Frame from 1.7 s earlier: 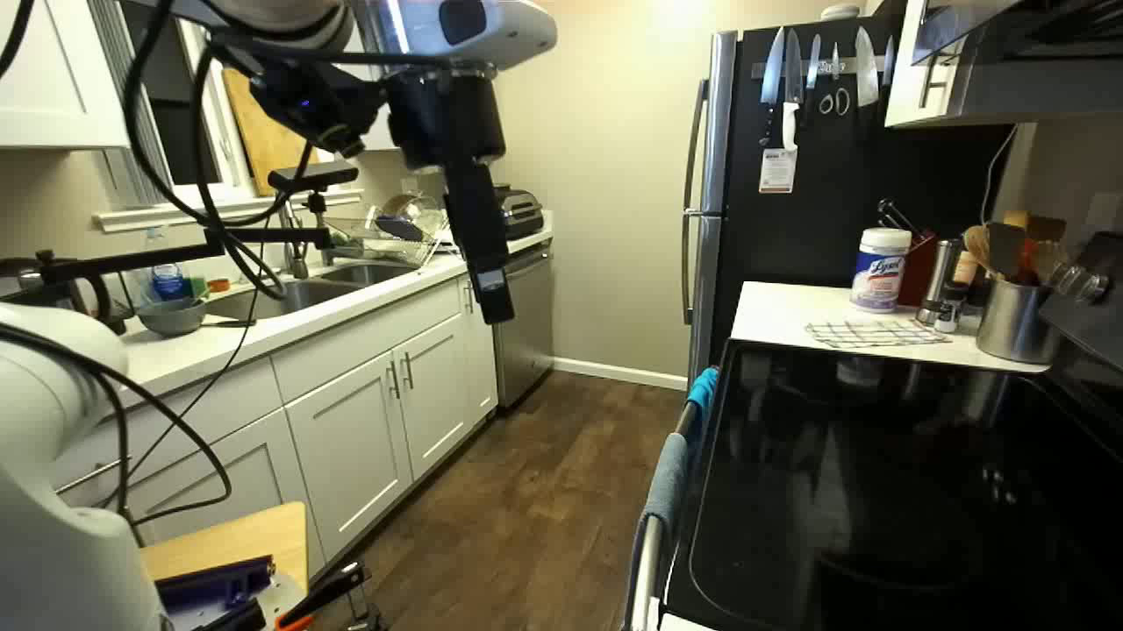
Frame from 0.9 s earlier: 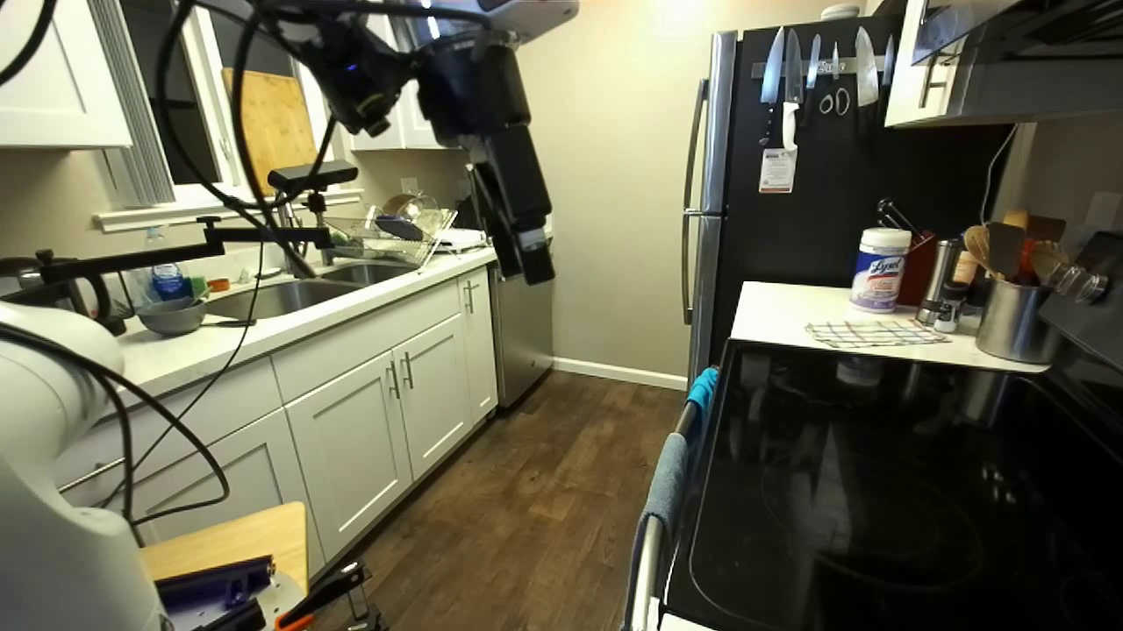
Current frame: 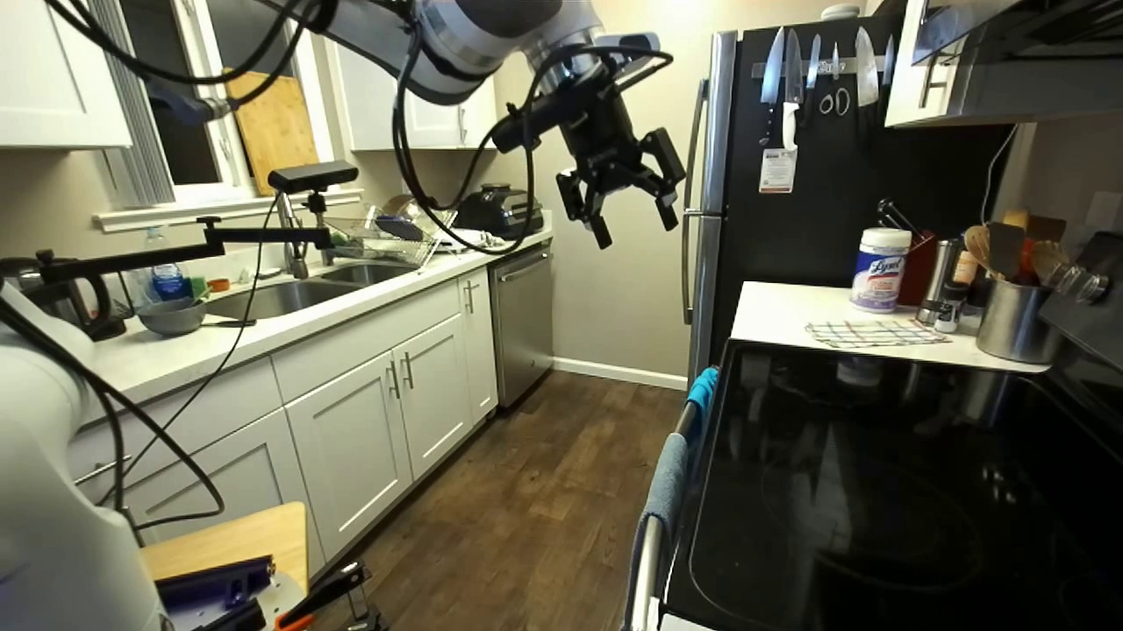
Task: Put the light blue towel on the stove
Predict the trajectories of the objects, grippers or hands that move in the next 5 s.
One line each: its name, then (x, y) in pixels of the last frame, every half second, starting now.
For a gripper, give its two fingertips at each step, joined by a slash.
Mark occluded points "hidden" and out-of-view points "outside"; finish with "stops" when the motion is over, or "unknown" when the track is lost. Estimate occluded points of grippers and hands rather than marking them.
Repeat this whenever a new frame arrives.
gripper: (670, 230)/(610, 247) (678, 273)/(621, 293) (683, 324)/(629, 342) (682, 341)/(629, 356) (681, 341)/(628, 356) (638, 378)/(589, 379) (650, 395)/(601, 391) (667, 411)/(618, 404) (670, 434)/(620, 423) (668, 457)/(618, 444) (663, 469)/(613, 456)

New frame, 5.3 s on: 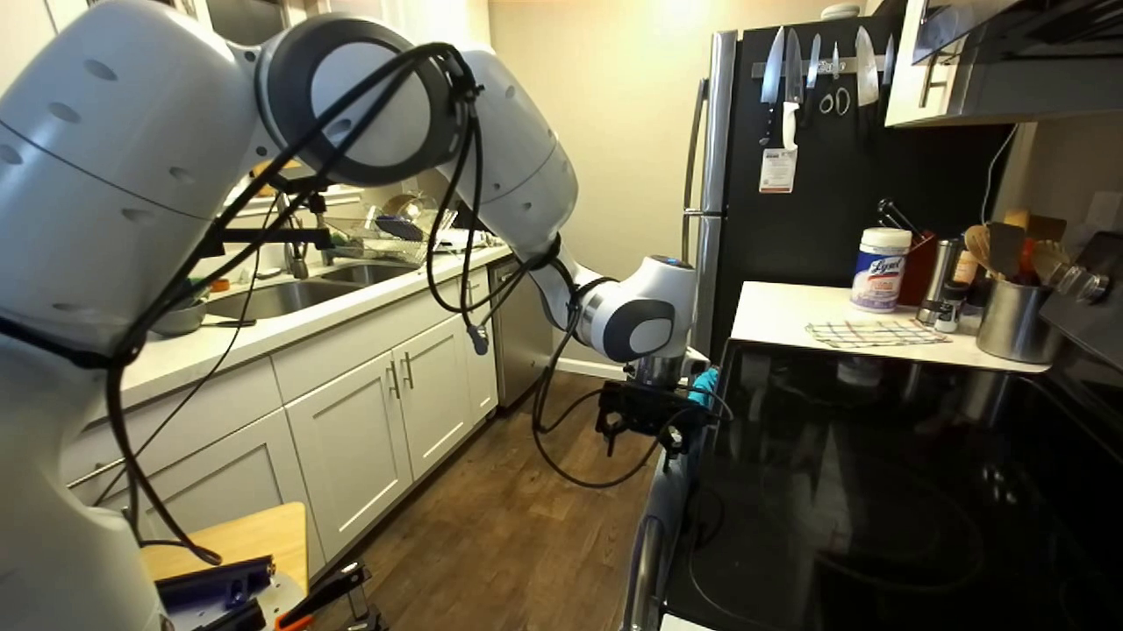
gripper: (663, 469)/(612, 455) (669, 479)/(618, 463) (672, 476)/(619, 464) (682, 463)/(630, 457) (673, 465)/(622, 459) (673, 469)/(622, 465) (676, 465)/(625, 463) (675, 469)/(624, 467) (675, 474)/(632, 471) (675, 474)/(657, 473) (667, 462)/(664, 462)

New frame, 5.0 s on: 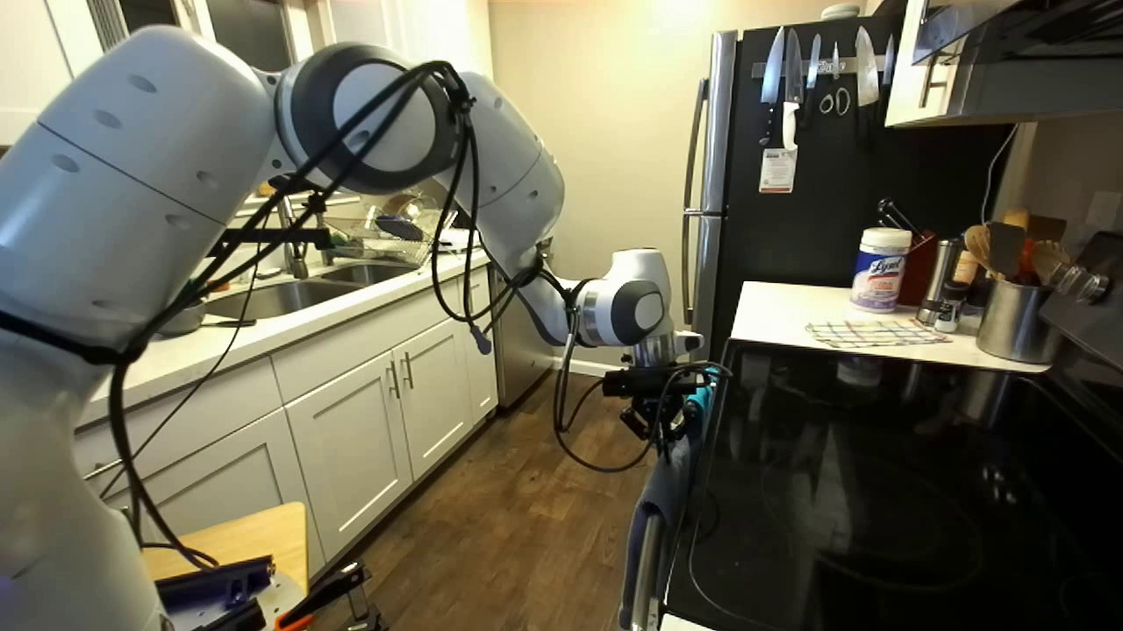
light blue towel: (656, 514) (657, 510) (659, 498) (664, 478) (673, 457) (691, 444) (718, 439) (750, 437) (773, 441) (792, 443) (816, 485)
gripper: (667, 462)/(664, 462) (667, 460)/(665, 460) (676, 446)/(673, 446) (682, 419)/(679, 419) (696, 389)/(693, 389) (727, 377)/(723, 376) (777, 388)/(773, 387) (835, 394)/(831, 393) (864, 404)/(860, 403) (894, 407)/(890, 406) (929, 405)/(911, 402)

